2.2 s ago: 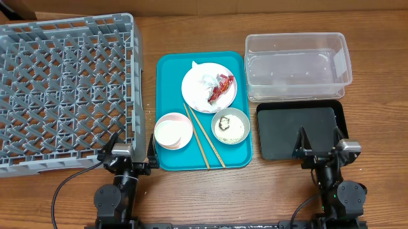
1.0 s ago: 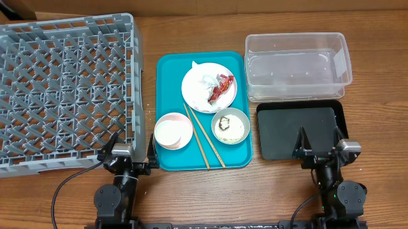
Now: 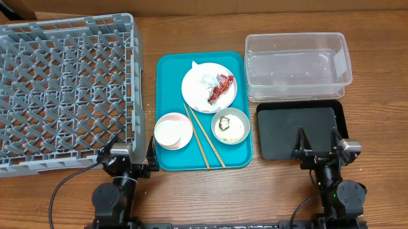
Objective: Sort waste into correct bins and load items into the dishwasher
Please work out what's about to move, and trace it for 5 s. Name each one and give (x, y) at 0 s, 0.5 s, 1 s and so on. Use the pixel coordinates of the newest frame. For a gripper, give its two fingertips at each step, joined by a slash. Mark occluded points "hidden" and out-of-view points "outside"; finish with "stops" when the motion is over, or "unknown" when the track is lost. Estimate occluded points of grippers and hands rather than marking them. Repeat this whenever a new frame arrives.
red wrapper: (221, 88) (221, 88) (221, 88) (221, 88) hidden hidden hidden (221, 90) (221, 93) hidden (296, 74)
large white napkin: (205, 87) (205, 87) (205, 87) (205, 87) (205, 87) (205, 87) (205, 87) (205, 87) (205, 87) (213, 91) (215, 97)
robot's right gripper: (301, 128)/(332, 129) (299, 123)/(331, 124) (285, 99)/(316, 105) (235, 90)/(264, 85) (195, 89)/(218, 80) (207, 88)/(221, 86) (209, 83)/(223, 82) (208, 79)/(231, 81) (216, 87)/(221, 88) (237, 55)/(237, 55) (284, 26)/(309, 35)

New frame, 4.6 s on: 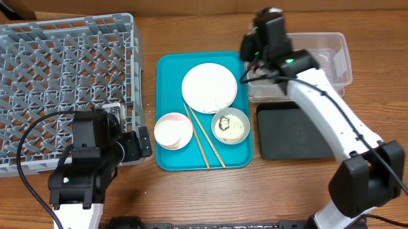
red wrapper: hidden (296, 74) (306, 74) (306, 74) (306, 74) (306, 74) (306, 74) (307, 74) (311, 75) stops
large white napkin: (215, 97) (215, 97) (215, 97) (215, 97) hidden hidden (258, 42) (285, 64) (288, 64) stops
small crumpled white tissue: (207, 76) (207, 76) (207, 76) hidden hidden hidden (210, 76) (210, 76) (210, 76) (229, 57) (297, 24)
robot's right gripper: (252, 43)/(252, 43) (274, 30)/(301, 35) (220, 94)/(241, 75) (207, 106)/(223, 86) (207, 104)/(219, 89) (216, 93)/(216, 93) (276, 35)/(289, 36) (221, 57)/(245, 46) (210, 92)/(228, 79) (223, 91)/(223, 91) (287, 48)/(294, 51)

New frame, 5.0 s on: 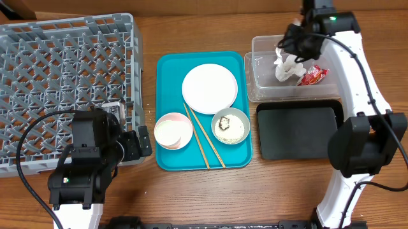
small crumpled white tissue: (297, 24) (304, 60) (306, 65) (307, 65) (307, 65) (307, 65) hidden (307, 65) stops
grey bowl: (230, 126) (230, 126) (230, 126) (230, 126) (229, 127) (244, 120) (274, 116) (284, 120) (307, 114) (316, 113) (290, 103)
white rice: (229, 128) (229, 128) (229, 128) (229, 128) (229, 129) (244, 123) (278, 118) (291, 134) (295, 131) (297, 130) (299, 130)
brown food scrap: (224, 123) (224, 123) (224, 123) hidden hidden hidden (275, 116) hidden (310, 134) stops
robot's right gripper: (287, 48)/(294, 51) (299, 59)/(326, 69) (266, 104)/(294, 105) (205, 130)/(219, 128) (211, 130)/(212, 130) (225, 120)/(225, 120) (260, 109)/(260, 109) (281, 110)/(281, 110) (310, 100)/(310, 100) (330, 95)/(330, 95) (288, 103)/(288, 103)

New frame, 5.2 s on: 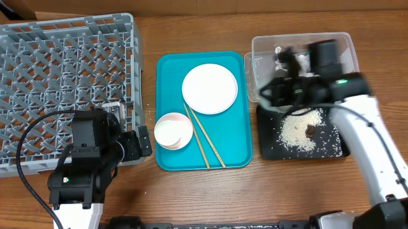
grey bowl: (273, 97) (211, 93) stops
white cup: (168, 132) (168, 132) (168, 132) (168, 132) (183, 122) (190, 111) (193, 100) (196, 94) (188, 90) (178, 86) (147, 90)
robot's left gripper: (114, 138)/(148, 133) (114, 139)/(148, 133) (114, 138)/(148, 133) (114, 138)/(148, 133) (114, 138)/(148, 133) (137, 113)/(167, 112) (181, 88)/(194, 104) (190, 95)/(193, 111) (193, 93)/(195, 113) (193, 90)/(198, 105) (140, 96)/(154, 96)
robot's right gripper: (258, 93)/(259, 93) (200, 103)/(201, 102) (192, 109)/(205, 100) (177, 135)/(190, 128) (190, 129)/(190, 129) (221, 90)/(221, 90) (206, 97)/(206, 97) (204, 97)/(204, 97) (202, 99)/(202, 99) (202, 100)/(203, 100) (247, 88)/(258, 91)

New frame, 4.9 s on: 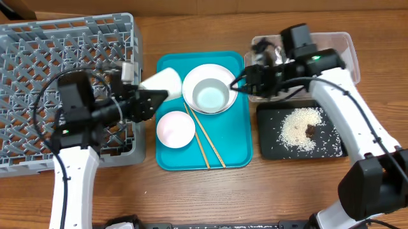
white cup: (162, 86) (85, 108) (83, 124) (82, 125) (80, 124) (80, 124) (80, 124) (80, 124) hidden (80, 124) (80, 124)
pink bowl: (176, 130) (176, 130) (176, 130) (176, 130) (176, 130) hidden hidden hidden (124, 83) (115, 77) (103, 76)
robot's left gripper: (152, 90)/(165, 93) (76, 120)/(95, 110) (75, 130)/(92, 120) (73, 117)/(101, 100) (169, 112)/(193, 117) (178, 142)/(193, 148) (181, 147)/(186, 149) (185, 140)/(185, 140) (159, 84)/(159, 84) (119, 72)/(119, 72) (105, 70)/(105, 70)
robot's right gripper: (233, 88)/(243, 90) (295, 89)/(314, 94) (298, 92)/(316, 97) (296, 94)/(318, 101) (296, 95)/(318, 101) (296, 95)/(318, 101) (296, 96)/(318, 103) stops

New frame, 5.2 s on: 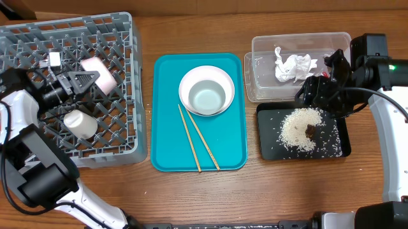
grey bowl: (207, 97) (207, 97) (207, 97) (207, 97) (207, 97) hidden hidden hidden (98, 52) (96, 58) (96, 62)
pink bowl: (99, 76) (97, 92) (93, 95) stops
robot's left gripper: (99, 73)/(99, 73) (76, 98)/(76, 88) (117, 76)/(131, 75) (207, 82)/(225, 97) (211, 103)/(215, 106) (193, 65)/(193, 65) (117, 36)/(117, 36) (115, 41)/(115, 41) (92, 51)/(93, 50) (71, 70)/(72, 59) (58, 77)/(78, 60)
robot's right gripper: (296, 100)/(318, 106) (296, 100)/(318, 106) (300, 104)/(324, 111) (304, 104)/(334, 114) (304, 104)/(334, 114) (304, 104)/(334, 115) (304, 104)/(335, 115) stops

